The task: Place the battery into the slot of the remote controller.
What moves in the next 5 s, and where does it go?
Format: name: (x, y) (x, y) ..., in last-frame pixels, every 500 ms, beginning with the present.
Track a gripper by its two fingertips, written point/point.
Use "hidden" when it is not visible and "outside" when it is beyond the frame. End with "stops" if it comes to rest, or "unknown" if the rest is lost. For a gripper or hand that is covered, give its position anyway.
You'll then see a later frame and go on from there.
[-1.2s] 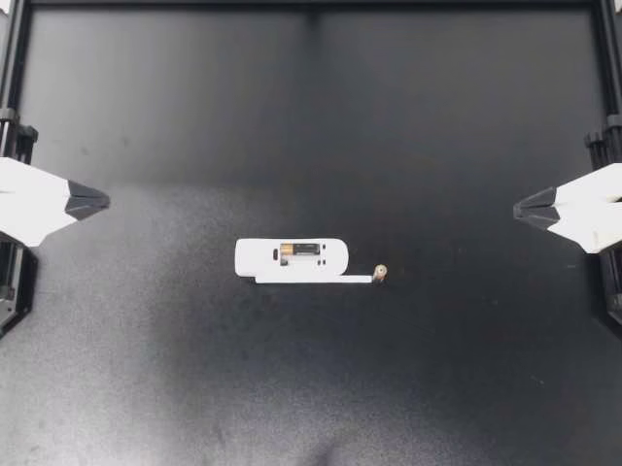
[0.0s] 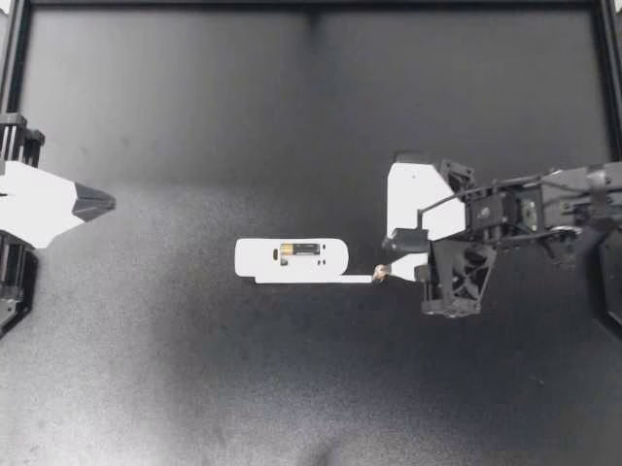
black and copper battery: (379, 275) (379, 275) (379, 275) (379, 275) (357, 261) (329, 243) (310, 249) (307, 252) (304, 255) stops
robot's left gripper: (96, 204)/(96, 204) (98, 205)/(98, 205) (99, 205)/(99, 205) (99, 205)/(99, 205) (168, 227)/(168, 227) (229, 233)/(229, 233) (244, 243)/(244, 243) stops
robot's right gripper: (388, 274)/(389, 232) (381, 287)/(382, 241) (380, 291)/(381, 246) (378, 278)/(378, 260) (363, 264)/(363, 249) (339, 245)/(340, 229) (322, 251)/(323, 237) (316, 255)/(317, 241) (317, 259)/(318, 245) (315, 263)/(316, 249) (311, 275)/(314, 236)

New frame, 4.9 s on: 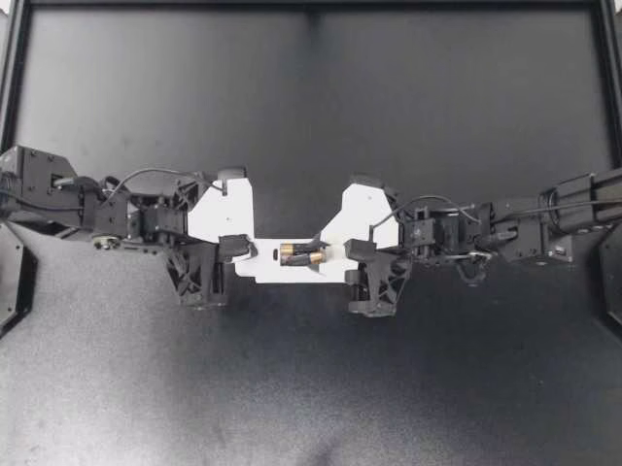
robot's left gripper: (244, 247)/(244, 247) (244, 247)/(244, 247) (244, 246)/(244, 247) (244, 246)/(244, 246) (244, 247)/(244, 247) (244, 247)/(244, 247) (290, 245)/(290, 245) (306, 253)/(306, 253) (306, 252)/(306, 252) (306, 232)/(306, 232) (262, 225)/(262, 225)
robot's right gripper: (313, 275)/(316, 236) (321, 254)/(334, 232) (343, 248)/(345, 248) (329, 250)/(331, 250) (322, 249)/(324, 249) (330, 253)/(331, 253) (372, 232)/(374, 231) (387, 223)/(389, 222) (383, 223)/(384, 222) (392, 209)/(392, 207) (381, 217)/(381, 215)

